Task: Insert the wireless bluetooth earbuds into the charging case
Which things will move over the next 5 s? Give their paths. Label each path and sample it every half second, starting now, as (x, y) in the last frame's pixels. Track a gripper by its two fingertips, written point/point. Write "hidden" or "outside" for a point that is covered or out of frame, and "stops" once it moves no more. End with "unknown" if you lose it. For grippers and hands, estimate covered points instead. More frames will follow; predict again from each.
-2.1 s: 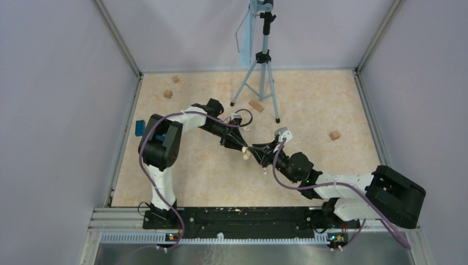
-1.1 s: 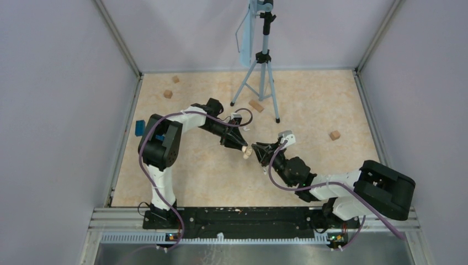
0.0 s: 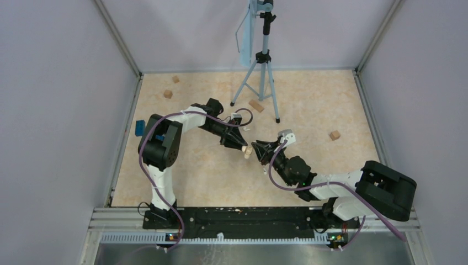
robot's right gripper: (253, 141)/(255, 140) (252, 138)/(254, 138) (251, 140)/(253, 139) (250, 141)/(252, 140) (251, 141)/(253, 140) (251, 141)/(253, 140) (251, 142)/(253, 141) (250, 143)/(252, 142) (250, 143)/(252, 143) (250, 148)/(252, 147) (247, 149)/(261, 142)

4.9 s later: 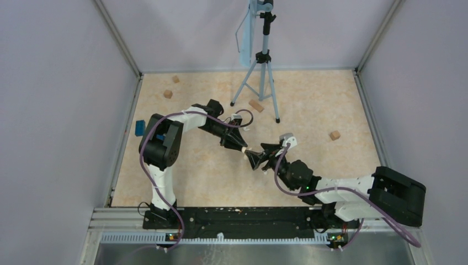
beige open charging case: (246, 152) (247, 152) (245, 144) (229, 141) (209, 137) (205, 138) stops
robot's left gripper: (246, 149)/(247, 146) (246, 149)/(247, 146) (244, 144)/(245, 143) (231, 135)/(232, 135) (205, 135)/(206, 134) (203, 137)/(205, 135) (203, 137)/(205, 136) (203, 139)/(205, 138) stops
robot's right gripper: (246, 150)/(260, 143) (260, 137)/(277, 134) (269, 144)/(287, 143) (261, 148)/(280, 145) (241, 147)/(252, 143) (231, 141)/(238, 137) (231, 137)/(234, 135) (248, 146)/(251, 145) (272, 149)/(279, 150) (262, 149)/(272, 151) (262, 154)/(271, 156)

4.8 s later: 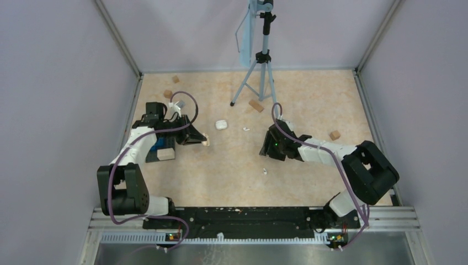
beige open charging case: (206, 141) (206, 141) (207, 141) (207, 141) (207, 141) (207, 141) (208, 142) (208, 142) (208, 143) (221, 143) (230, 140)
robot's left gripper: (204, 140)/(206, 139) (205, 141)/(206, 140) (205, 141)/(207, 140) (206, 141)/(207, 140) (206, 141)/(207, 139) (206, 141)/(207, 140) (206, 141)/(208, 140) (207, 142)/(208, 140) (207, 142)/(208, 141) (221, 147)/(223, 146) (230, 137)/(230, 135)
robot's right gripper: (261, 153)/(270, 156) (267, 153)/(275, 154) (262, 152)/(267, 153) (261, 154)/(268, 155) (262, 155)/(265, 155) (263, 157)/(268, 157) (265, 158)/(270, 158) (265, 158)/(270, 158) (264, 156)/(266, 156) (256, 149)/(258, 148) (251, 137)/(252, 136)

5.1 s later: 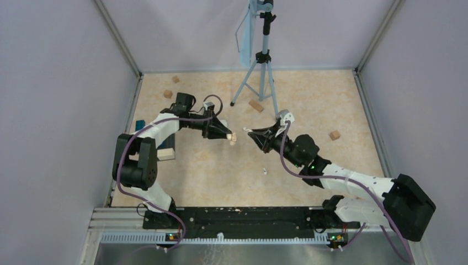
beige open charging case: (232, 138) (232, 136) (233, 133) (233, 132) (233, 132) (232, 132) (232, 132) (231, 134) (230, 138) (228, 148) (226, 154)
small white earbud: (249, 130) (244, 128) (238, 127) (235, 128) (235, 128) (236, 129) (236, 130) hidden hidden (269, 165) (268, 165)
robot's left gripper: (230, 135)/(231, 133) (232, 129)/(232, 126) (232, 129)/(232, 126) (232, 129)/(232, 126) (232, 129)/(232, 126) (232, 129)/(232, 126) (231, 128)/(231, 125) (231, 128)/(231, 125) (230, 133)/(230, 130) (226, 146)/(227, 144) (225, 152)/(226, 150)
robot's right gripper: (249, 132)/(250, 131) (239, 130)/(241, 129) (238, 127)/(239, 126) (235, 129)/(236, 128) (235, 128)/(236, 127) (236, 129)/(237, 128) (236, 131)/(237, 130) (231, 137)/(241, 131) (235, 135)/(252, 128) (271, 144)/(286, 143) (268, 165)/(277, 162)

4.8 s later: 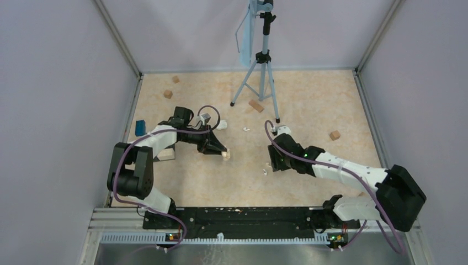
beige open charging case: (226, 154) (225, 154) (225, 155) (226, 156) (226, 156) (226, 156) (226, 157) (229, 155) (237, 151) (243, 140) (246, 130)
robot's left gripper: (225, 152)/(226, 150) (224, 152)/(226, 150) (225, 153)/(226, 151) (225, 153)/(226, 152) (225, 154)/(227, 152) (225, 154)/(227, 153) (225, 155)/(227, 153) (227, 154)/(228, 153) (236, 150)/(237, 149) (242, 140)/(242, 138) (245, 127)/(244, 124)
robot's right gripper: (272, 164)/(282, 161) (265, 167)/(273, 162) (264, 164)/(268, 160) (267, 160)/(272, 157) (269, 161)/(275, 158) (270, 161)/(277, 160) (273, 163)/(278, 162) (275, 162)/(275, 162) (264, 134)/(264, 134) (257, 118)/(257, 118) (254, 117)/(254, 117)

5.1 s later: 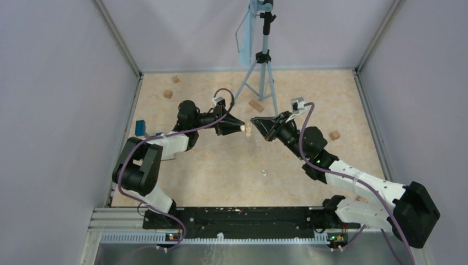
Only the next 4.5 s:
beige open charging case: (246, 129) (246, 128) (246, 129) (246, 129) (246, 129) (246, 128) (246, 130) (247, 135) (242, 133) (224, 135)
robot's left gripper: (245, 126)/(244, 124) (245, 125)/(244, 122) (245, 126)/(244, 123) (245, 127)/(244, 124) (245, 126)/(245, 123) (245, 124)/(245, 121) (245, 128)/(245, 125) (245, 133)/(245, 130) (243, 134)/(244, 132) (218, 138)/(219, 136)
robot's right gripper: (253, 118)/(253, 118) (247, 124)/(248, 123) (249, 123)/(250, 123) (249, 122)/(249, 122) (251, 124)/(251, 124) (252, 125)/(253, 125) (248, 130)/(261, 127) (260, 125)/(275, 124) (272, 133)/(287, 138) (271, 140)/(285, 145)

